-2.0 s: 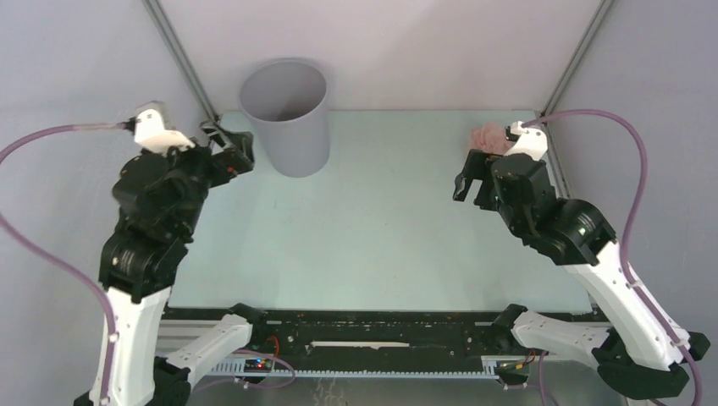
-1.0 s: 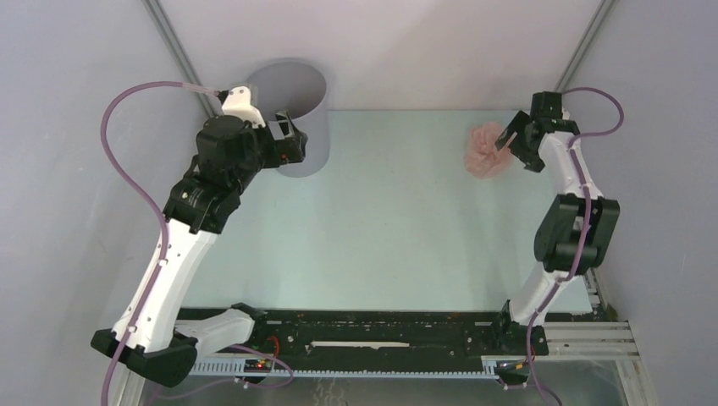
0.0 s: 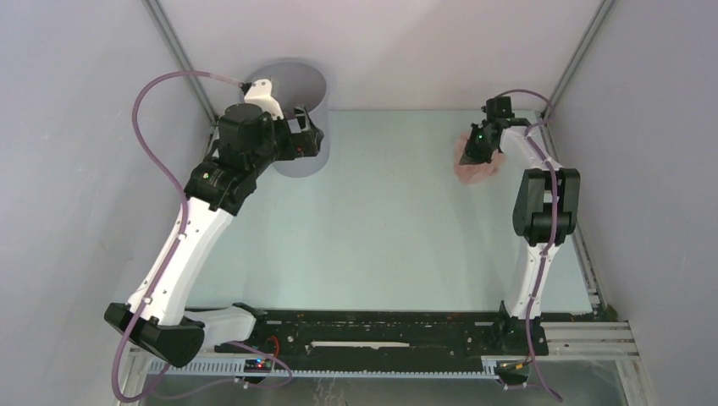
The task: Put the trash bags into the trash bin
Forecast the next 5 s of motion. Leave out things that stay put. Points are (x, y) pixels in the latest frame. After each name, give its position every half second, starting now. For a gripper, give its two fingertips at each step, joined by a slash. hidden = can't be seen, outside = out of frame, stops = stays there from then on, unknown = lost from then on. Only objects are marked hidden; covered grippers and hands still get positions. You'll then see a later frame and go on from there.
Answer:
pink plastic trash bag: (478, 157) (416, 215) (402, 228) (406, 227) (400, 237) (379, 259) (376, 265) (375, 265) (376, 262) stops
robot's left gripper: (288, 135)/(321, 133) (310, 154)/(338, 144) (344, 216)/(370, 206) (387, 208)/(407, 205) (400, 196)/(400, 196) (353, 267)/(353, 267) (347, 269)/(347, 269) (347, 269)/(347, 269) (327, 246)/(327, 246) (309, 244)/(309, 244) (300, 233)/(327, 230)
robot's right gripper: (461, 162)/(461, 162) (408, 214)/(408, 214) (400, 241)/(420, 236) (451, 235)/(482, 242) (460, 233)/(490, 244) (430, 230)/(454, 239) (406, 231)/(426, 237) (396, 257)/(408, 263) (437, 234)/(437, 234) (460, 244)/(460, 244) (441, 250)/(441, 250)

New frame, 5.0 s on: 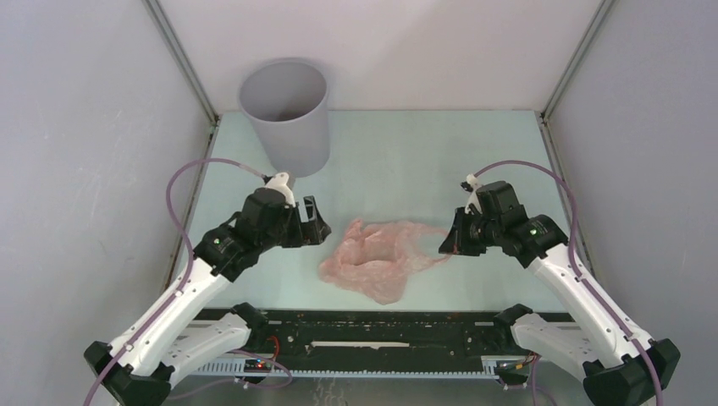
pink plastic trash bag: (379, 258) (381, 259) (385, 254) (387, 208) (403, 150) (412, 124) (414, 133) (400, 175) (401, 136) (392, 170) (404, 94)
robot's left gripper: (301, 232)/(329, 229) (338, 217)/(366, 222) (358, 227)/(368, 231) (385, 129)/(385, 129) (349, 167)/(349, 167) (376, 145)/(376, 145) (351, 183)/(351, 183) (364, 115)/(364, 115) (338, 196)/(338, 196) (348, 109)/(348, 109) (338, 199)/(338, 199)
robot's right gripper: (441, 250)/(441, 250) (444, 253)/(444, 253) (446, 256)/(446, 256) (453, 207)/(453, 207) (450, 218)/(450, 218) (456, 174)/(456, 174) (456, 201)/(456, 201) (453, 142)/(453, 142) (444, 207)/(444, 207) (461, 130)/(461, 130) (451, 203)/(451, 203)

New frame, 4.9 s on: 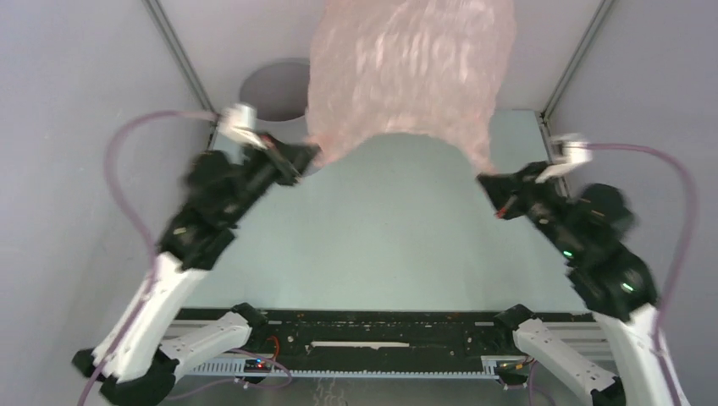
pink plastic trash bag: (408, 65) (385, 216) (397, 84) (396, 207) (385, 134) (387, 235) (401, 239) (415, 242) (429, 250) (429, 244) (425, 232)
robot's left gripper: (323, 149)/(323, 149) (332, 196)/(332, 196) (335, 145)/(335, 145) (340, 195)/(340, 195) (339, 152)/(339, 152) (354, 208)/(354, 208) (395, 185)/(395, 185) (415, 191)/(415, 191) (428, 191)/(428, 191) (439, 189)/(439, 189) (424, 176)/(439, 174)
robot's right gripper: (477, 174)/(477, 174) (447, 218)/(447, 218) (472, 181)/(472, 181) (449, 209)/(449, 209) (468, 181)/(468, 181) (439, 215)/(439, 215) (420, 210)/(420, 210) (406, 219)/(414, 219) (409, 223)/(420, 220) (407, 213)/(421, 212) (427, 199)/(427, 199)

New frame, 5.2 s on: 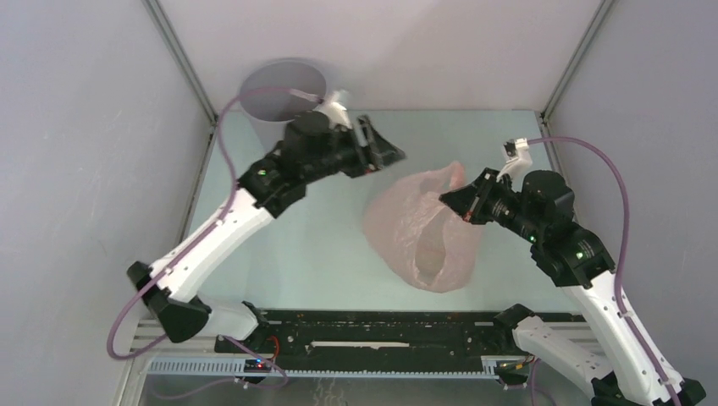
pink plastic trash bag: (424, 228) (438, 227) (447, 226) (452, 226) (450, 227) (467, 218) (497, 204) (523, 176) (457, 146) (399, 134) (391, 154)
grey trash bin: (286, 116) (286, 116) (288, 114) (297, 111) (319, 133) (340, 163) (357, 188) (370, 201) (373, 205) (374, 206) hidden
robot's left gripper: (386, 160)/(404, 154) (265, 141)/(272, 123) (265, 138)/(268, 117) (276, 130)/(276, 128) (280, 154)/(282, 152) (300, 198)/(302, 196) (312, 207)/(314, 206) (323, 215)/(326, 214) (320, 212)/(337, 202) (283, 218)/(304, 207) (227, 223)/(253, 210)
robot's right gripper: (441, 197)/(441, 197) (453, 195)/(453, 195) (463, 192)/(463, 192) (464, 191)/(464, 191) (459, 195)/(459, 195) (463, 191)/(463, 191) (519, 154)/(519, 154) (521, 99)/(521, 99) (459, 48)/(459, 48) (409, 39)/(409, 39) (446, 117)/(446, 117)

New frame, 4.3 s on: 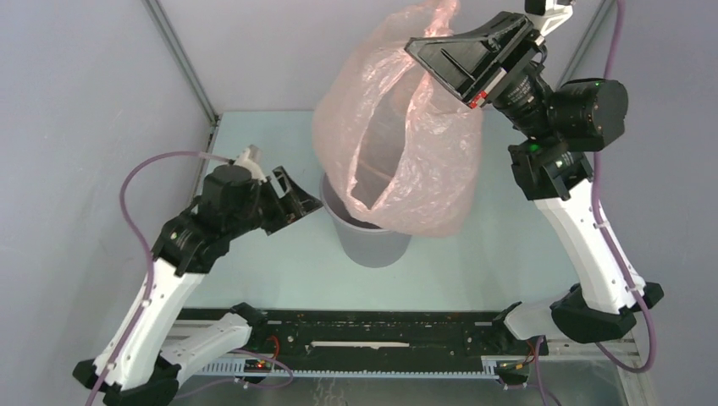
pink plastic trash bag: (402, 128) (394, 147) (385, 166) (392, 155) (403, 126) (415, 98) (377, 132) (374, 151) (396, 171) (400, 173) (396, 164)
robot's left gripper: (299, 214)/(320, 203) (239, 231)/(264, 218) (234, 199)/(257, 187) (265, 159)/(287, 150) (237, 153)/(260, 143) (226, 153)/(250, 141) (210, 164)/(233, 152) (234, 160)/(260, 147) (358, 177)/(382, 174) (343, 171)/(370, 166) (316, 187)/(332, 197)
robot's right gripper: (410, 41)/(410, 41) (433, 99)/(433, 99) (469, 117)/(469, 117) (435, 94)/(435, 94) (424, 4)/(424, 4) (379, 26)/(379, 26) (361, 49)/(361, 49) (418, 94)/(418, 94) (423, 101)/(423, 101) (417, 103)/(417, 103) (393, 67)/(393, 67)

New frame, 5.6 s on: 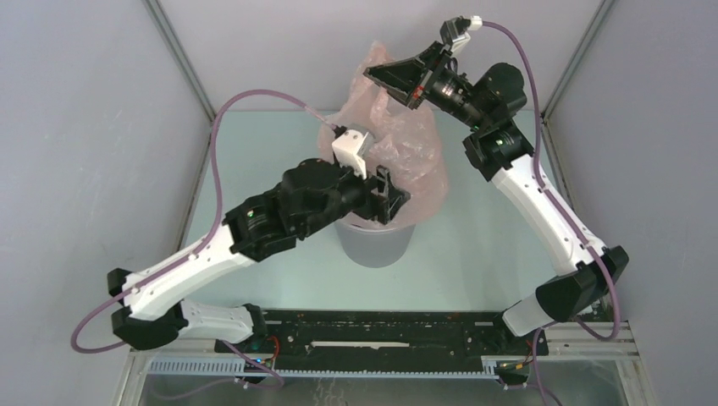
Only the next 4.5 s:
pink plastic trash bag: (385, 150) (380, 159) (380, 167) (380, 168) (380, 170) (379, 176) (377, 183) (375, 191) (374, 195) (374, 197)
robot's left gripper: (382, 181)/(408, 193) (334, 195)/(364, 206) (337, 195)/(366, 206) (400, 196)/(417, 206) (381, 198)/(397, 202) (376, 203)/(401, 213) (326, 171)/(344, 166) (367, 168)/(379, 160) (376, 171)/(384, 166) (381, 173)/(386, 170)
robot's right gripper: (368, 69)/(368, 69) (379, 87)/(379, 87) (384, 102)/(384, 102) (385, 102)/(385, 102) (388, 101)/(388, 101) (383, 137)/(383, 137) (373, 168)/(373, 168) (372, 184)/(372, 184) (375, 191)/(376, 191) (374, 192)/(376, 192)

